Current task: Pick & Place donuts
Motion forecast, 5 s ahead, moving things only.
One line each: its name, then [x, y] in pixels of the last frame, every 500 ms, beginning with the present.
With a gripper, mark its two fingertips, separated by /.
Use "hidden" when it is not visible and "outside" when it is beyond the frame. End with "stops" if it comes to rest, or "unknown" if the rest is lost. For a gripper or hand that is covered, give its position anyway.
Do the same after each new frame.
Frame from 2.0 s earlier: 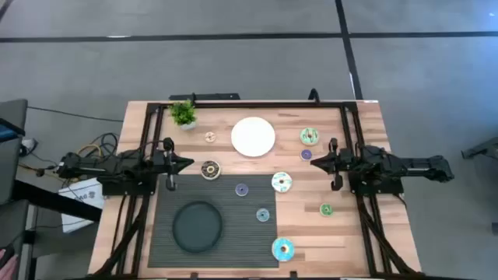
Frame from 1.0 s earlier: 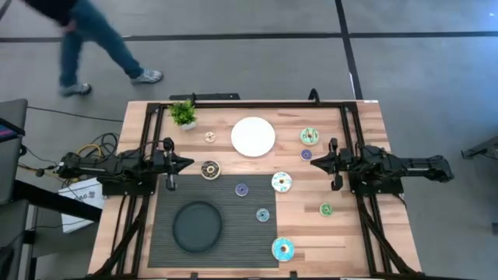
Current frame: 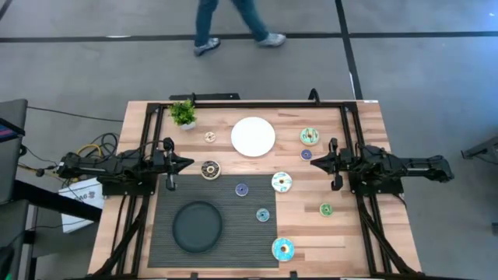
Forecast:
robot's left gripper: [194, 161]/[194, 161] [194, 161]/[194, 161] [194, 161]/[194, 161] [194, 161]/[194, 161] [194, 162]/[194, 162] [198, 150]/[198, 150] [209, 140]/[209, 140] [208, 146]/[211, 154] [208, 150]/[210, 160] [209, 155]/[210, 164] [210, 157]/[211, 166]

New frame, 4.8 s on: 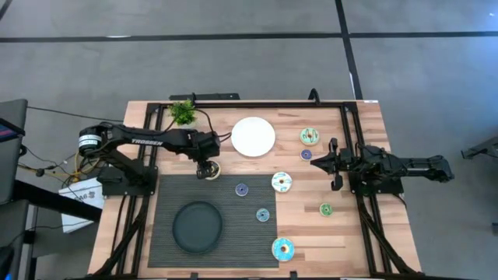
chocolate sprinkled donut: [210, 170] [210, 170] [210, 170] [210, 170] [210, 170] [219, 156] [242, 132] [252, 128] [250, 127] stops
robot's left gripper: [209, 156]/[211, 165] [210, 158]/[211, 167] [211, 159]/[212, 168] [212, 162]/[213, 171] [213, 164]/[213, 169] [216, 157]/[217, 162] [244, 128]/[245, 133] [253, 124]/[255, 128] [248, 119]/[249, 124] stops

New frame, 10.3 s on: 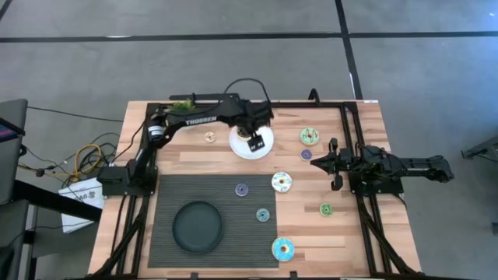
robot's left gripper: [250, 127]/[256, 140] [245, 147]/[248, 159] [223, 155]/[225, 166] [204, 156]/[205, 168] [201, 160]/[200, 172] stops
robot's right gripper: [310, 162]/[310, 162] [310, 162]/[310, 162] [310, 162]/[310, 162] [311, 160]/[311, 160] [308, 138]/[308, 138] [307, 132]/[307, 132] [308, 150]/[316, 147] [303, 157]/[317, 152] [299, 157]/[312, 153] stops

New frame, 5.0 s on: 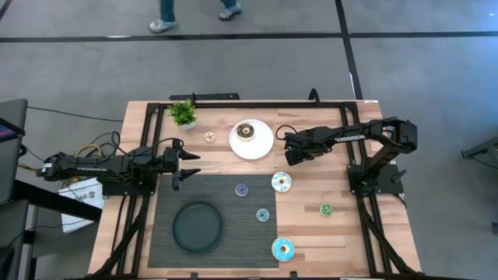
small purple donut: [306, 155] [306, 155] hidden hidden hidden [236, 188] [214, 207] [212, 216] [211, 217] stops
robot's right gripper: [299, 158]/[310, 155] [299, 161]/[312, 156] [300, 160]/[310, 157] [302, 160]/[308, 157] [273, 166]/[277, 161] [231, 194]/[233, 187] [211, 215]/[212, 208] [212, 222]/[213, 214] [211, 226]/[211, 213] [222, 218]/[222, 205] [250, 201]/[250, 196]

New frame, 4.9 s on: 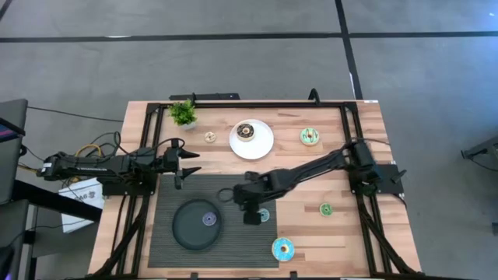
robot's left gripper: [200, 156]/[201, 167] [200, 153]/[201, 164] [207, 150]/[209, 162] [239, 159]/[240, 171] [272, 179]/[269, 191] [283, 184]/[278, 194] [282, 180]/[277, 191] [282, 181]/[277, 191] [280, 182]/[277, 189] [276, 172]/[274, 178] [264, 151]/[264, 157]
robot's right gripper: [243, 203]/[243, 197] [278, 185]/[279, 183] [291, 181]/[291, 181] [294, 175]/[294, 175] [294, 175]/[294, 175] stops

